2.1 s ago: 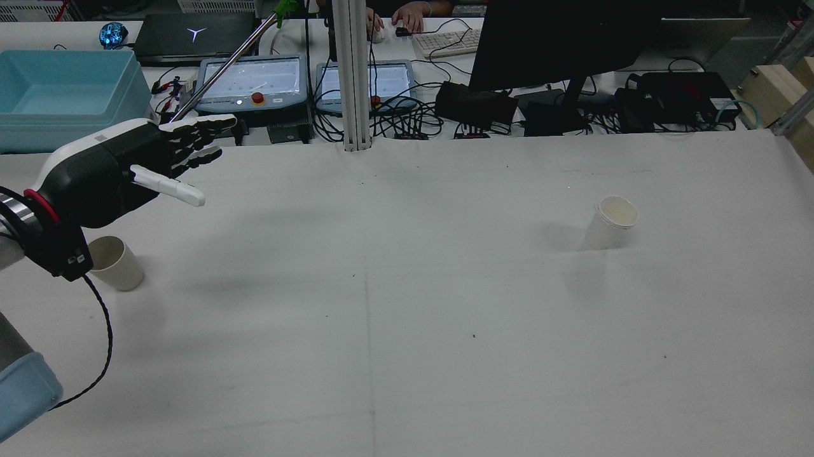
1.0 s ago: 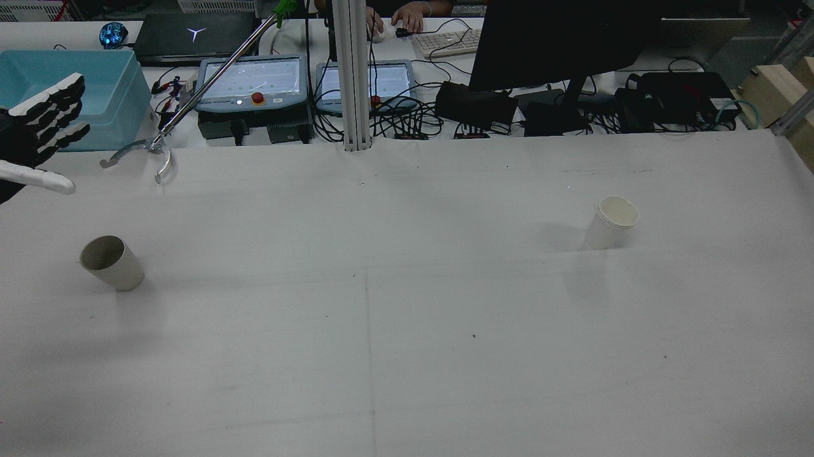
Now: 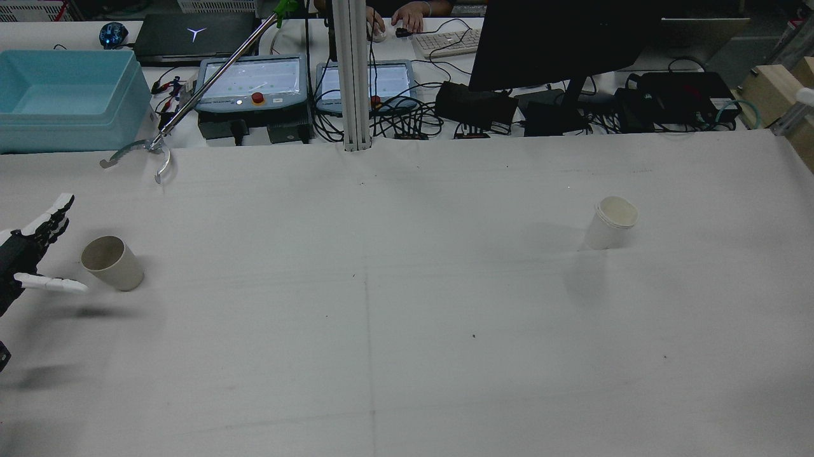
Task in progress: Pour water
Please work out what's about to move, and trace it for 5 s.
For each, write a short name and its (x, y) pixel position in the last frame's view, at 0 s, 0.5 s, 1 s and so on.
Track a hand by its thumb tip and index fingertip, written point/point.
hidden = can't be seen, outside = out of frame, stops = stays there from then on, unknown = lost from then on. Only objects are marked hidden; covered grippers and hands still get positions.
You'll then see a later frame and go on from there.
left robot hand: (86, 288)/(73, 196) (71, 292)/(48, 195) (93, 307)/(75, 208) (112, 314)/(102, 218) (133, 304)/(129, 214) (132, 300)/(128, 211) (135, 295)/(135, 210) (139, 291)/(141, 209) (139, 277)/(140, 212) (135, 264)/(132, 221) (132, 261)/(129, 227)

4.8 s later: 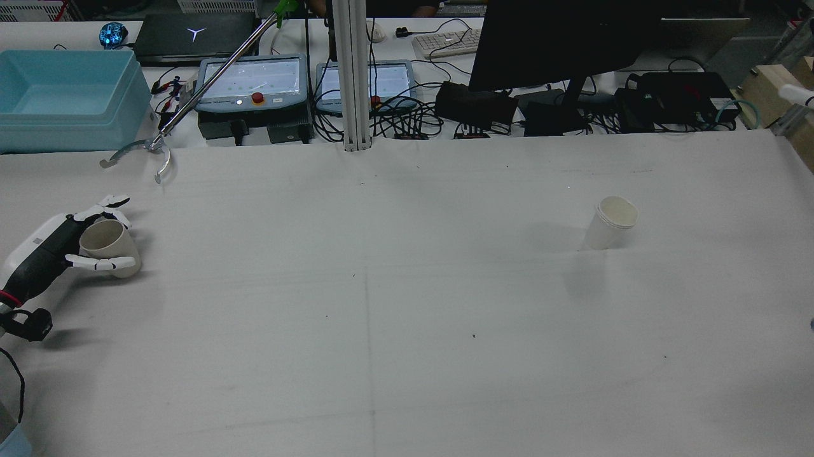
beige paper cup: (111, 248) (107, 247) (92, 240) (76, 232) (58, 224) (47, 220) (45, 223) stops
white paper cup: (610, 222) (610, 222) (610, 222) (610, 222) (610, 222) (610, 222) (610, 222) (610, 222) (613, 227) (617, 230) (621, 200)
left robot hand: (134, 261)/(130, 226) (130, 260)/(127, 227) (118, 252)/(114, 219) (104, 244)/(99, 211) (86, 235)/(82, 200) (75, 231)/(72, 195) (73, 233)/(70, 198) stops
right robot hand: outside outside outside (726, 127)/(757, 56) (671, 183)/(704, 115) (633, 220)/(666, 154) (618, 229)/(647, 167) (603, 238)/(627, 179) (599, 239)/(616, 195) (598, 237)/(606, 209) (598, 204)/(603, 180)

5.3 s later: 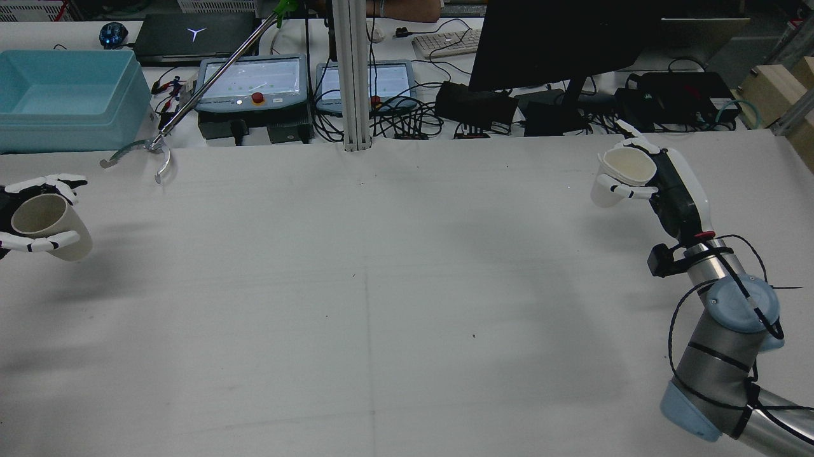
beige paper cup: (52, 226) (148, 206) (218, 214) (281, 220) (324, 229) (357, 243) (389, 259) (385, 256) stops
white paper cup: (622, 175) (618, 146) (612, 130) (604, 111) (565, 106) (503, 118) (434, 148) (440, 175) (471, 163) (507, 145) (526, 139)
left robot hand: (79, 236)/(75, 202) (173, 221)/(173, 184) (241, 231)/(244, 195) (304, 239)/(309, 203) (346, 251)/(353, 215) (378, 269)/(386, 231) (409, 288)/(420, 250) (405, 285)/(416, 247) (402, 280)/(411, 243) stops
right robot hand: (599, 179)/(603, 155) (591, 148)/(593, 123) (585, 133)/(588, 105) (574, 114)/(578, 86) (535, 113)/(535, 83) (475, 134)/(473, 95) (418, 189)/(422, 106) (429, 211)/(425, 127) (460, 198)/(454, 113) (500, 180)/(488, 99) (522, 173)/(508, 96)

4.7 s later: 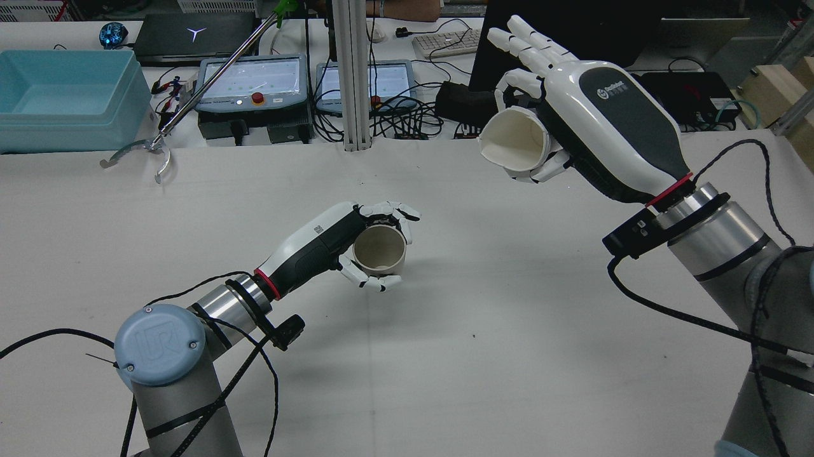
beige paper cup: (379, 251) (380, 252) (339, 240) (254, 206) (149, 211) (53, 226) (33, 234) (25, 239) (23, 244) (22, 252) (22, 253)
white paper cup: (518, 142) (531, 137) (568, 119) (609, 122) (639, 138) (661, 151) (657, 153) stops
left robot hand: (401, 279)/(411, 242) (401, 280)/(411, 244) (360, 265)/(368, 228) (275, 225)/(281, 189) (170, 223)/(172, 190) (75, 235)/(73, 203) (55, 243)/(52, 212) (46, 249)/(43, 219) (43, 251)/(39, 220) (30, 272)/(42, 207) (21, 278)/(22, 188)
right robot hand: (513, 176)/(499, 98) (527, 171)/(513, 94) (558, 153)/(554, 83) (589, 140)/(595, 90) (616, 147)/(628, 106) (636, 156)/(653, 119) stops

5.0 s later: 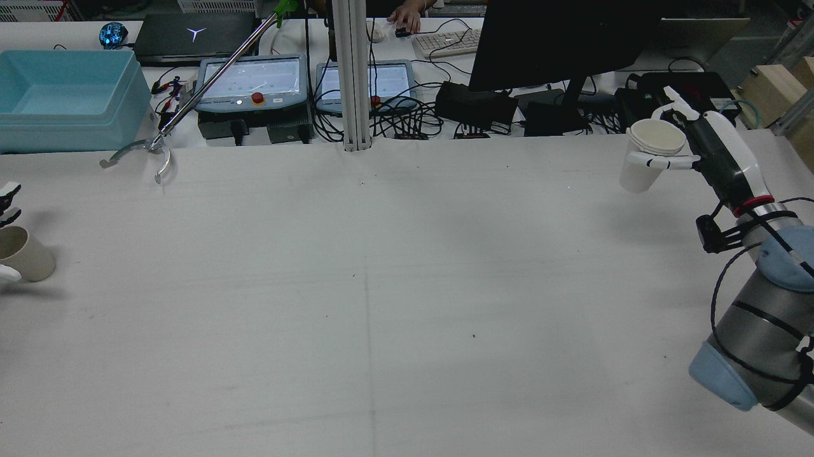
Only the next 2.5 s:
white paper cup: (651, 155) (640, 185) (629, 214) (619, 229) stops
right robot hand: (630, 156)/(653, 118) (620, 187)/(643, 152) (610, 215)/(632, 184) (599, 231)/(619, 199) (601, 242)/(607, 186) (594, 237)/(613, 173)

